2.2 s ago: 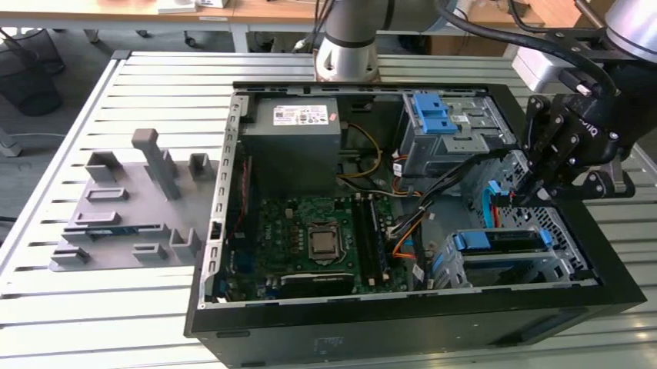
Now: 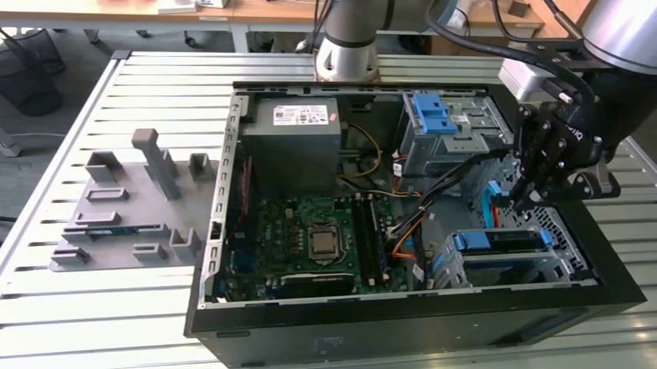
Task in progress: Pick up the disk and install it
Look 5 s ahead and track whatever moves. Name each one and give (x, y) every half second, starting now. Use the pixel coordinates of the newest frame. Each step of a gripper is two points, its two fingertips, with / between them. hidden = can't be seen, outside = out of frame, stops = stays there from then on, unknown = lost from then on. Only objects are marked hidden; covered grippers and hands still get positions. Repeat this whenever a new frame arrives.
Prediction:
gripper: (516, 199)/(522, 209) (517, 202)/(519, 207) (513, 204)/(515, 208) (515, 214)/(517, 219) (515, 218)/(517, 223) (514, 219)/(517, 224) (516, 223)/(518, 228) (517, 225)/(520, 230) stops

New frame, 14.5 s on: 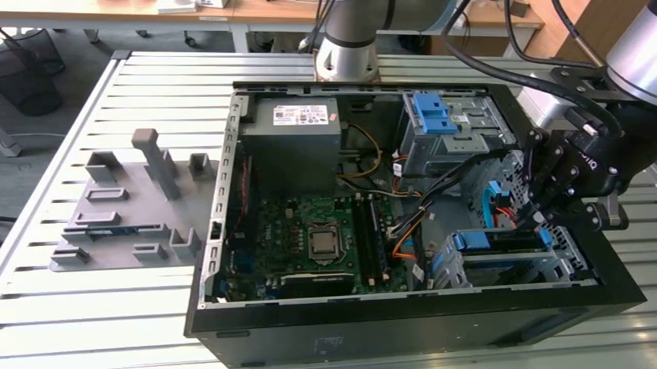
gripper: (522, 225)/(523, 225) (523, 225)/(523, 225) (522, 225)/(523, 225) (520, 225)/(520, 225) (519, 223)/(519, 223) (520, 219)/(521, 220) (511, 220)/(511, 220) (510, 217)/(511, 217) (508, 213)/(508, 213) (503, 210)/(504, 210) (505, 201)/(505, 202)

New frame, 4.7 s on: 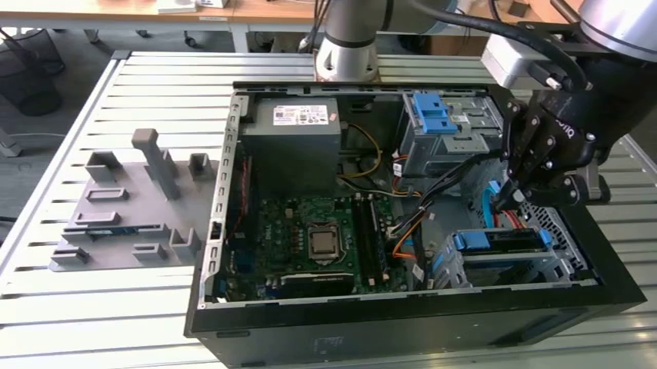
gripper: (504, 206)/(504, 207) (505, 199)/(505, 199) (504, 196)/(505, 197) (502, 197)/(503, 198) (499, 195)/(502, 200) (497, 194)/(500, 199) (496, 190)/(499, 195) (495, 188)/(498, 193) (496, 187)/(499, 192) (495, 189)/(500, 197) (494, 191)/(500, 201)

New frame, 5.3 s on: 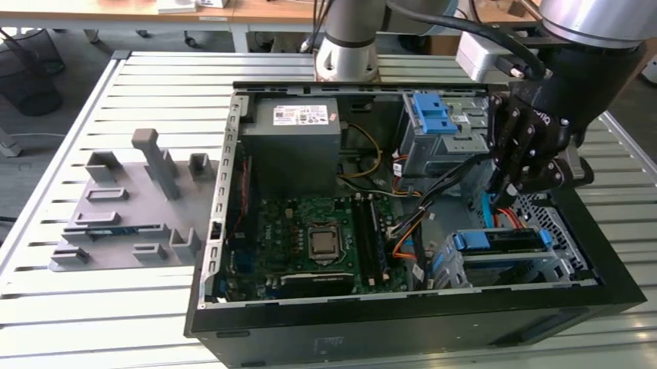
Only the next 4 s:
gripper: (494, 193)/(500, 203) (495, 198)/(501, 207) (497, 201)/(500, 205) (492, 192)/(495, 197) (493, 199)/(495, 204) (495, 210)/(497, 214) (496, 215)/(498, 220) (497, 224)/(499, 229) (497, 224)/(499, 229)

